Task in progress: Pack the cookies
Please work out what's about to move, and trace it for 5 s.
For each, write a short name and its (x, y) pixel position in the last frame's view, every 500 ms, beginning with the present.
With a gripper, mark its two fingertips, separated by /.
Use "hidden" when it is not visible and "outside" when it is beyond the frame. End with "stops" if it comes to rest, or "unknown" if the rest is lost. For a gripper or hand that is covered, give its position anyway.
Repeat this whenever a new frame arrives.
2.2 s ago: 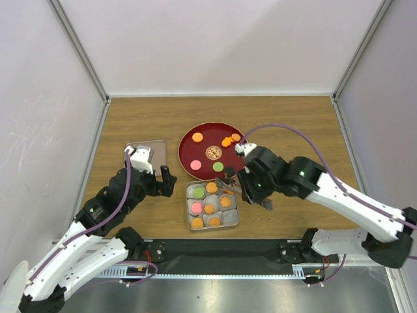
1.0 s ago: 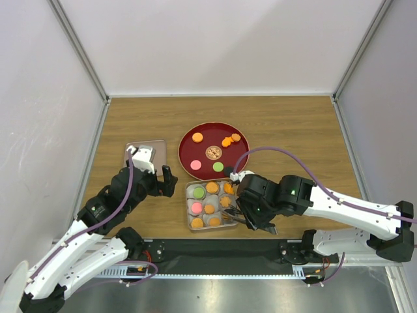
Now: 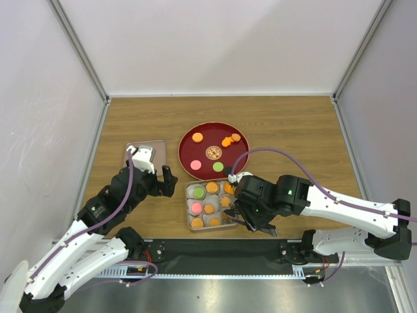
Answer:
metal tongs: (249, 222) (249, 222) (249, 223) (250, 206) (264, 158) (271, 152) (276, 149) (276, 151) stops
robot's left gripper: (153, 173)/(176, 178) (153, 173)/(176, 178) (153, 173)/(176, 178) (154, 173)/(176, 178) (154, 173)/(177, 178) (155, 174)/(178, 179) (156, 174)/(178, 179) (156, 174)/(179, 179) (153, 173)/(177, 176) (123, 171)/(141, 158) (120, 175)/(129, 161)
robot's right gripper: (249, 227)/(257, 221) (249, 227)/(257, 220) (248, 227)/(257, 220) (245, 215)/(252, 210) (263, 158)/(272, 157) (273, 143)/(282, 144) (271, 152)/(282, 154) (268, 154)/(285, 157) (265, 138)/(282, 142) (257, 148)/(272, 150) (255, 150)/(270, 152)

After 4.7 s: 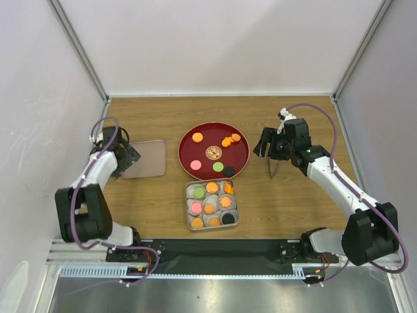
square rose-gold tin lid: (145, 159) (145, 159) (145, 159) (145, 159) (145, 154) (146, 147) (155, 146) (174, 152) (192, 158) (203, 165) (208, 165)
robot's left gripper: (120, 174)/(134, 161) (125, 179)/(131, 166) (135, 180)/(138, 169) (138, 179)/(139, 172) (140, 176)/(140, 175) (137, 172)/(137, 172) (133, 155)/(133, 155) (148, 157)/(148, 157) (168, 166)/(168, 166) (177, 168)/(177, 168) (181, 167)/(181, 167)
robot's right gripper: (255, 150)/(270, 152) (255, 150)/(270, 152) (255, 150)/(270, 152) (255, 151)/(270, 152) (255, 151)/(270, 152) (255, 151)/(270, 153) (254, 151)/(269, 153) (240, 149)/(254, 148) (217, 153)/(229, 149) (211, 153)/(219, 152) (215, 152)/(216, 152)

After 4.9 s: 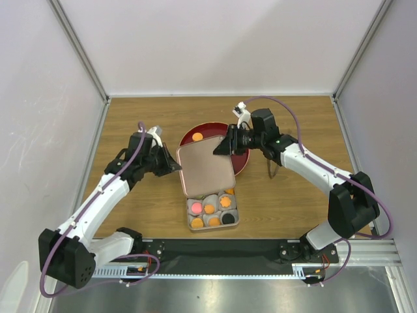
square rose-gold tin lid: (206, 166) (213, 160) (216, 154) (218, 149) (217, 147) (216, 146) (219, 144) (211, 149) (218, 175) (221, 186) (220, 192)
robot's left gripper: (181, 168)/(181, 168) (174, 159)/(188, 157) (198, 157)/(219, 173) (211, 163)/(226, 183) (211, 156)/(224, 173) (216, 157)/(220, 162) (221, 154)/(222, 155) (203, 147)/(205, 147) (206, 176)/(206, 176) (207, 179)/(207, 178) (205, 186)/(206, 185)
robot's right gripper: (214, 152)/(216, 152) (223, 147)/(224, 147) (229, 136)/(231, 137) (230, 138)/(232, 139) (231, 135)/(232, 136) (231, 135)/(232, 136) (228, 128)/(239, 137) (256, 114)/(273, 121) (250, 150)/(266, 155) (244, 164)/(259, 168) (236, 178)/(248, 182)

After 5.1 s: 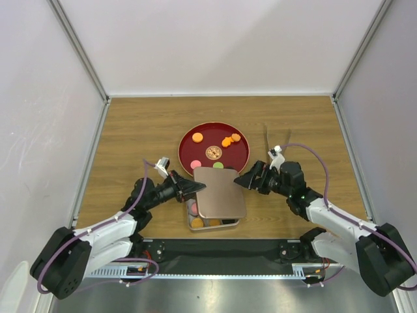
square rose-gold tin lid: (220, 193) (219, 196) (219, 197) (217, 198) (216, 199) (213, 201) stops
robot's left gripper: (205, 185)/(205, 185) (204, 188)/(205, 187) (205, 189)/(205, 188) (203, 190)/(203, 189) (200, 192)/(201, 189) (195, 196)/(197, 192) (190, 198)/(194, 193) (188, 197)/(192, 192) (185, 195)/(190, 190) (180, 198)/(188, 192) (181, 201)/(189, 196)
robot's right gripper: (235, 180)/(247, 184) (229, 186)/(241, 189) (229, 190)/(240, 192) (228, 192)/(239, 194) (229, 195)/(240, 197) (228, 196)/(239, 198) (226, 196)/(238, 197) (225, 196)/(237, 197) (223, 198)/(237, 198) (222, 198)/(237, 198) (219, 198)/(235, 197)

